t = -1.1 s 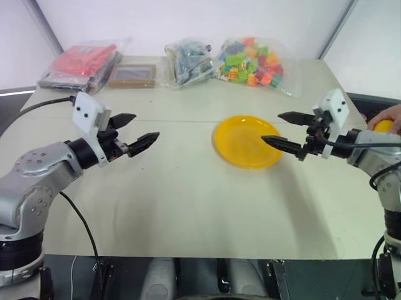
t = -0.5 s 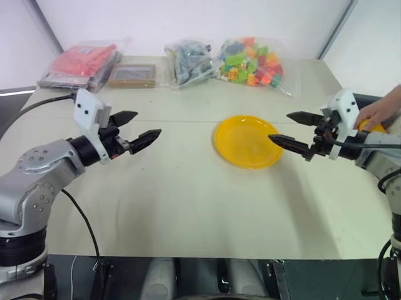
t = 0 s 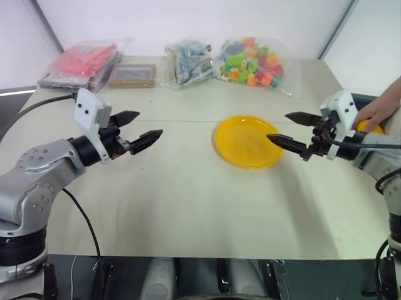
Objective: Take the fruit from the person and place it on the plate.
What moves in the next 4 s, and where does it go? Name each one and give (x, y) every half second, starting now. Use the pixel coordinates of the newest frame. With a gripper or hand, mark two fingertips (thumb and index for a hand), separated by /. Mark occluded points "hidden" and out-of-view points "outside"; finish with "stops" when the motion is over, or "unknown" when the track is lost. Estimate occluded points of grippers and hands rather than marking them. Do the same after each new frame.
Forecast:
yellow mango: (370, 133) (296, 88) (157, 51) (153, 47) (161, 48) (184, 63) (240, 110) (247, 133) (253, 133)
left gripper: (140, 112)/(163, 130) (142, 112)/(165, 130) (143, 88)/(169, 104) (141, 64)/(169, 72) (151, 62)/(175, 68) (177, 75)/(194, 82) (231, 112)/(241, 123) (226, 120)/(242, 138) (195, 99)/(211, 121)
right gripper: (284, 116)/(266, 136) (284, 115)/(265, 136) (280, 112)/(262, 133) (272, 101)/(253, 122) (275, 107)/(256, 128) (283, 115)/(263, 136) (302, 124)/(276, 143) (305, 124)/(278, 143) (301, 127)/(276, 146)
person's hand: (365, 131)/(353, 129) (307, 84)/(284, 76) (158, 46)/(139, 40) (156, 42)/(135, 33) (171, 40)/(146, 23) (218, 53)/(193, 35) (331, 113)/(325, 109) (330, 114)/(323, 111) (328, 114)/(320, 111)

